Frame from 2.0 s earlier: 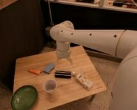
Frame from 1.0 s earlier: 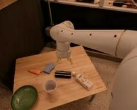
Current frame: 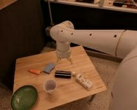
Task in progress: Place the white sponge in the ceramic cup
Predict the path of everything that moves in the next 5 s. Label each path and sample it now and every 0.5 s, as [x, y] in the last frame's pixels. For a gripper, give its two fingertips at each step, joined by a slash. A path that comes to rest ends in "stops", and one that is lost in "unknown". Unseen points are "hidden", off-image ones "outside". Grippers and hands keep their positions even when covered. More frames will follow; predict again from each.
robot's right gripper: [57, 64]/[71, 63] [57, 63]/[71, 62] [55, 55]/[67, 59] [54, 55]/[65, 63] [54, 56]/[65, 63] [49, 57]/[60, 63] [45, 58]/[56, 64] [44, 61]/[55, 66] [44, 64]/[54, 68] [43, 66]/[53, 69] [43, 68]/[53, 71]

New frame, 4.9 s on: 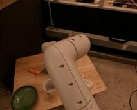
blue-gray sponge: [49, 68] hidden hidden hidden [49, 67] [54, 63] [61, 58] [62, 64] [46, 75] [42, 81] [44, 84]
robot's right gripper: [43, 67]/[53, 70] [42, 69]/[52, 72] [45, 71]/[48, 72] [46, 72]/[47, 72] [49, 70]/[50, 70] [52, 63]/[53, 64] [60, 58]/[61, 59] [62, 67]/[63, 68] [45, 80]/[46, 81] [40, 84]/[41, 85] [45, 86]/[46, 86]

